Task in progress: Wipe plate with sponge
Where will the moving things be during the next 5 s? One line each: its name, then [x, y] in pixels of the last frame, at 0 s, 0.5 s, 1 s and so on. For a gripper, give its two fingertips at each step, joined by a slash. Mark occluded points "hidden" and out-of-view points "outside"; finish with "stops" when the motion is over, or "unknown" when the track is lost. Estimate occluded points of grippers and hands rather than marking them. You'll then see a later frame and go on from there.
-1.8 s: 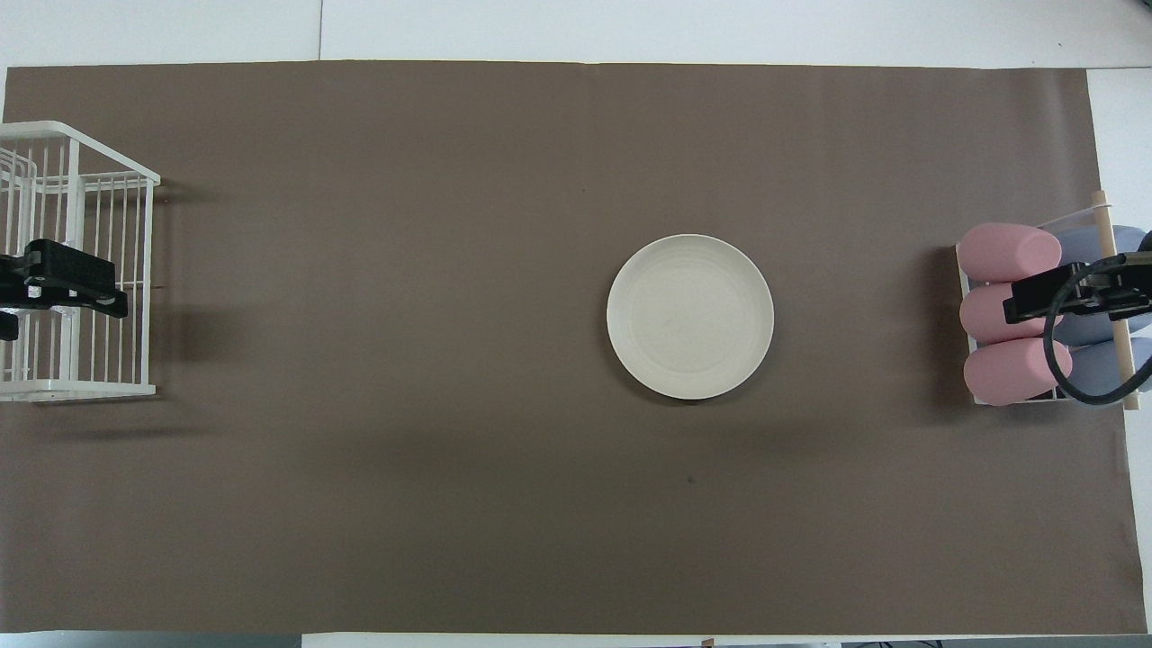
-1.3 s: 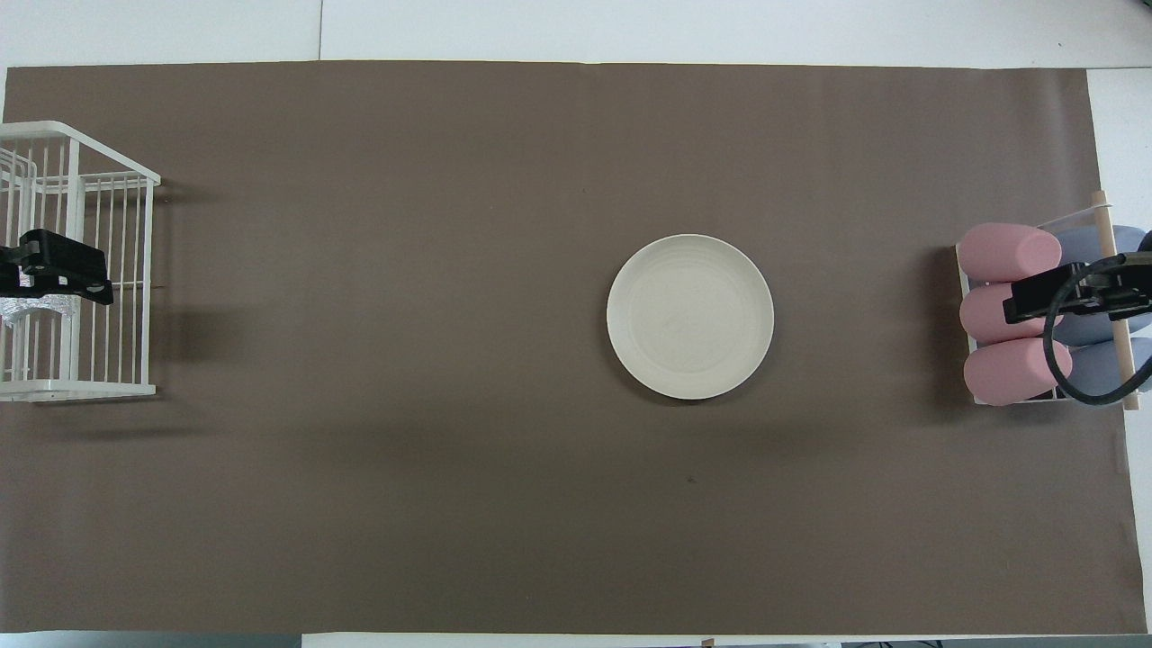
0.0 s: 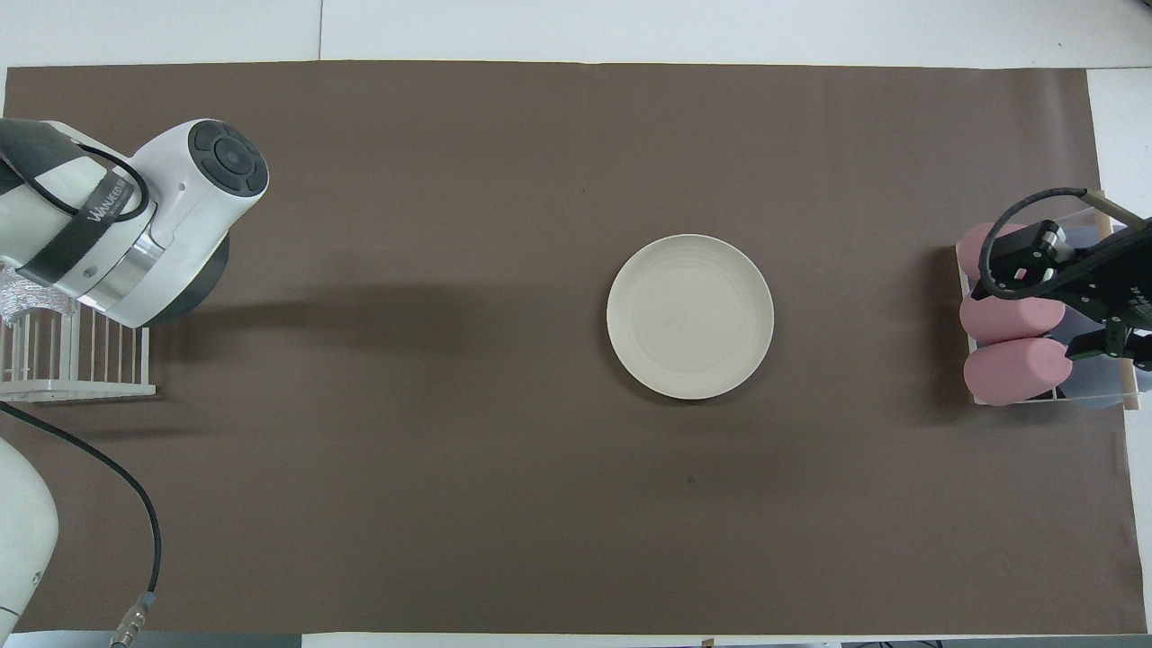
silver mesh sponge: [32, 297] [32, 297] [75, 298] [121, 299] [202, 287] [313, 323] [428, 366] [544, 447] [551, 471] [561, 489] [564, 495]
robot's left gripper: [109, 267]/[17, 242] [72, 263]/[30, 253] [49, 258]/[43, 257] [115, 261]/[109, 262] [187, 249]/[183, 252] [294, 272]/[293, 276] [404, 331]/[404, 334] [514, 413]/[513, 414] [540, 445]/[540, 445] [550, 455]/[550, 455] [553, 461]/[553, 461]
robot's right gripper: [1067, 346]/[978, 290] [978, 376]/[911, 296] [872, 405]/[831, 311] [850, 413]/[814, 317] [843, 414]/[807, 318] [839, 401]/[805, 304] [807, 421]/[776, 323] [708, 466]/[685, 363] [627, 508]/[608, 402] [584, 529]/[563, 427] [597, 535]/[577, 434]

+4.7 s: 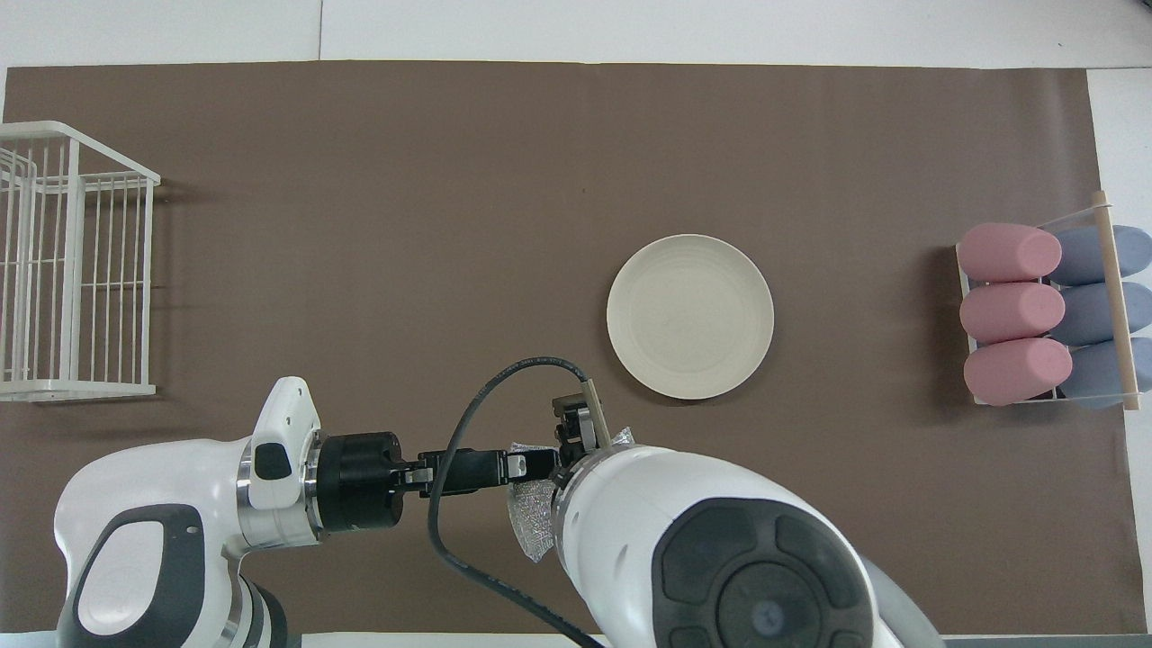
silver mesh sponge: [565, 493] [564, 497] [562, 499] [568, 496] [619, 449] [643, 383] [661, 360] [675, 353] [668, 353] [654, 355] [694, 334]
robot's left gripper: [554, 459]/[554, 459] [553, 461]/[553, 461] [552, 466]/[552, 466] [553, 470]/[552, 469] [535, 471]/[536, 471] [524, 453]/[513, 461] [462, 425]/[434, 443] [373, 421]/[325, 436] [327, 448]/[263, 453] [311, 441]/[247, 450] [305, 437]/[241, 448]
robot's right gripper: [590, 536]/[570, 435] [596, 531]/[578, 436] [588, 495]/[583, 469] [594, 481]/[591, 469] [642, 436]/[639, 425] [670, 358]/[667, 349] [681, 341]/[677, 334] [677, 337]/[673, 331] [733, 313]/[729, 307] [665, 338]/[661, 332] [701, 317]/[697, 310]

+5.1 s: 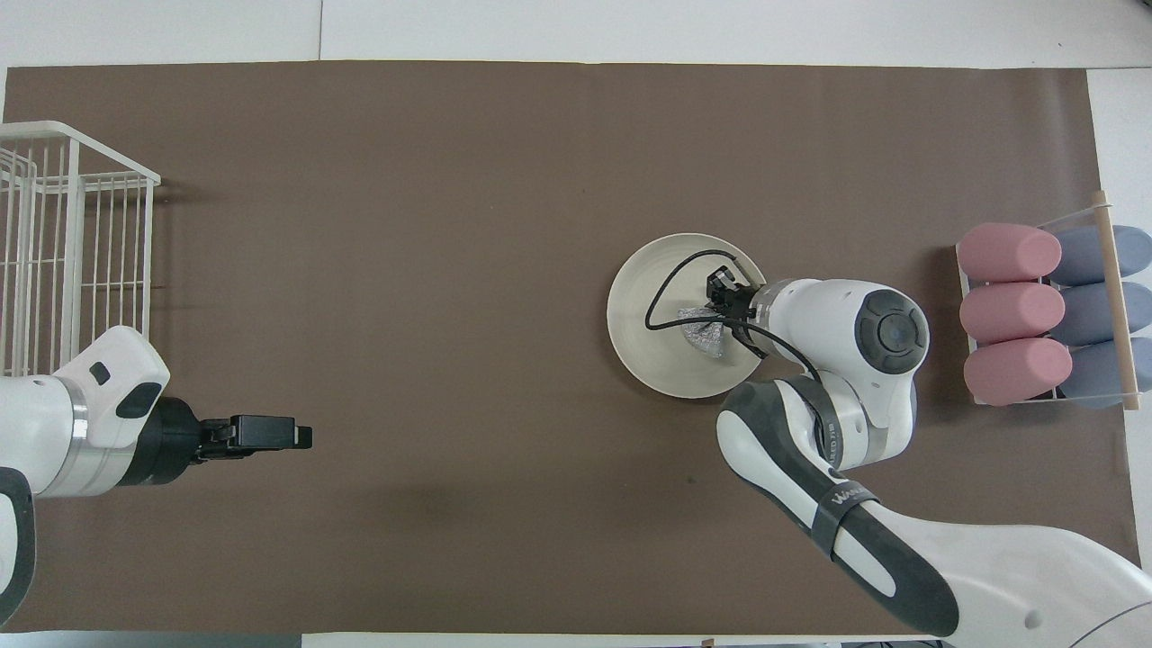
silver mesh sponge: [704, 329] [711, 329] [650, 352] [625, 362] [636, 358] [660, 364] [643, 397] [616, 425] [616, 428] stops
robot's left gripper: [305, 436]/[241, 447] [300, 432]/[237, 444] [296, 429]/[233, 442] [292, 427]/[229, 441] [292, 427]/[229, 441] [324, 403]/[284, 430] [408, 368]/[401, 409] [526, 401]/[511, 437] [604, 434]/[575, 461] [617, 432]/[610, 438] [617, 434]/[615, 437]
robot's right gripper: [717, 310]/[713, 304] [722, 308]/[718, 301] [668, 331]/[664, 324] [635, 351]/[632, 345] [652, 335]/[649, 328] [678, 343]/[674, 333] [656, 396]/[654, 384] [639, 417]/[636, 405] [639, 417]/[636, 405] [640, 416]/[637, 404] [662, 423]/[648, 373]

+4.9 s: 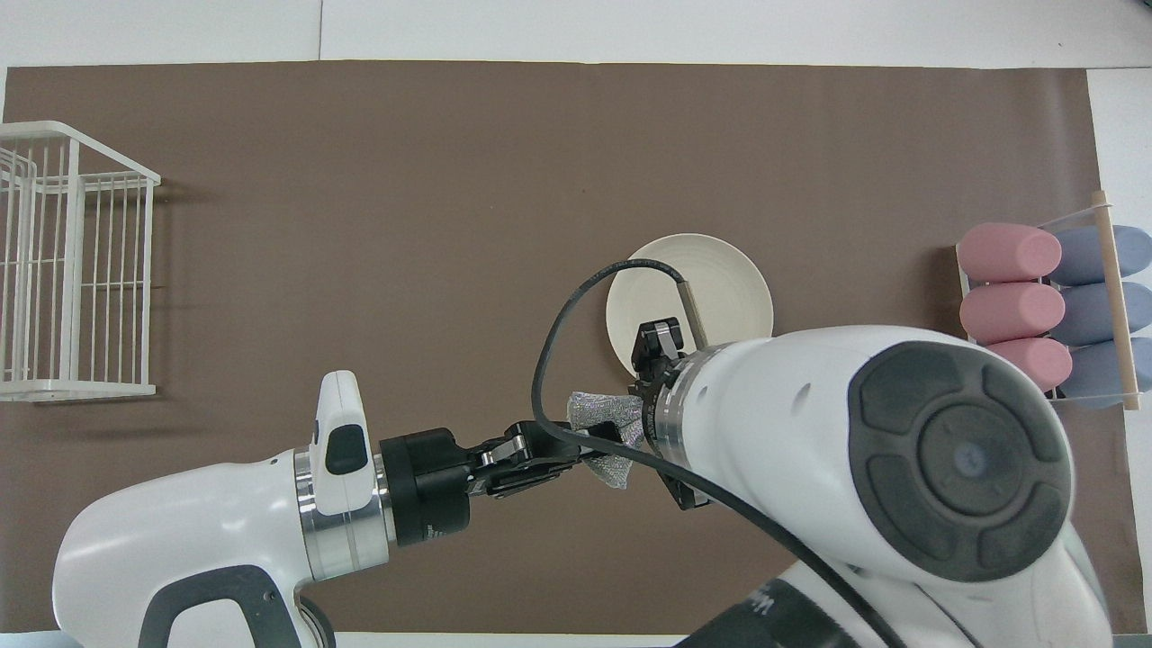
silver mesh sponge: [621, 432] [629, 418] [572, 400] [461, 427] [360, 436] hidden hidden [25, 252] stops
robot's left gripper: [616, 434]/[614, 436] [614, 430]/[611, 433] [557, 413]/[554, 416] [449, 434]/[445, 437] [348, 440]/[342, 442] [223, 418]/[215, 420] [108, 330]/[100, 331] [29, 254]/[22, 254] [31, 247]/[23, 247] [46, 250]/[29, 251] [87, 243]/outside
robot's right gripper: [648, 420]/[641, 391] [801, 399]/[734, 323] [976, 318]/[884, 294] [995, 305]/[903, 297] [1067, 294]/[974, 296] [1126, 303]/[1028, 301] [1131, 312]/[1033, 309] [1116, 303]/[1018, 302] [1109, 303]/[1012, 302] [1104, 300]/[1006, 300] [1094, 300]/[996, 300]

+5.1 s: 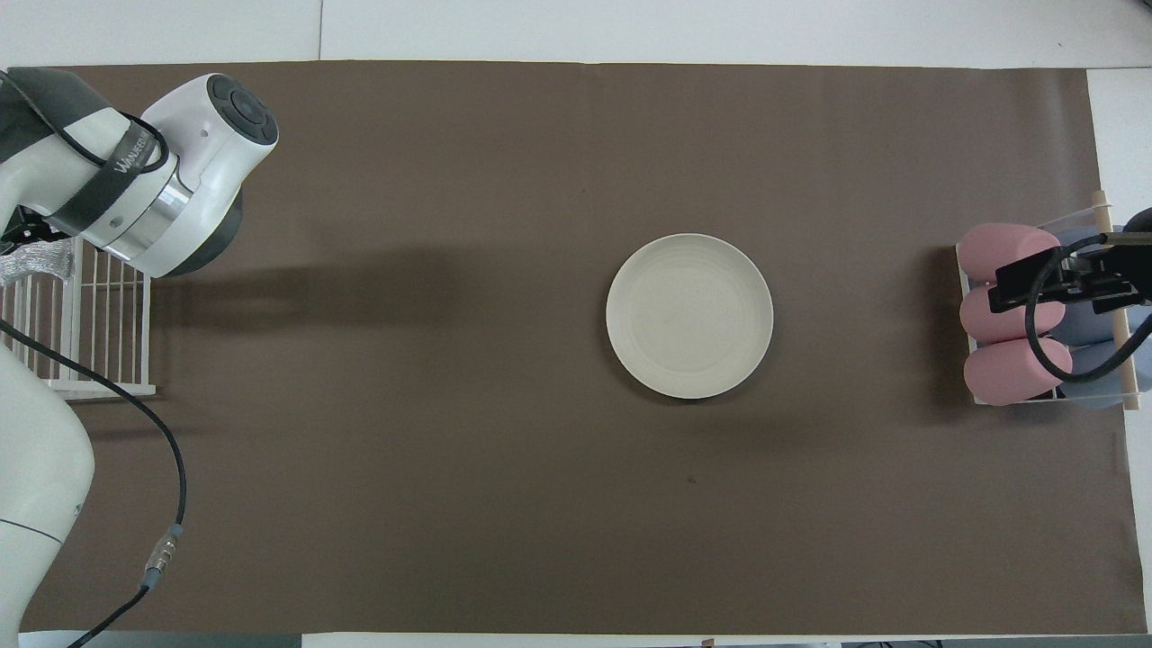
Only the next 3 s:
robot's left gripper: [88, 243]/outside [130, 245]/[40, 258] [133, 247]/[34, 277] [153, 310]/[56, 339] [136, 314]/[38, 346] [144, 314]/[46, 341] [140, 319]/[42, 334]

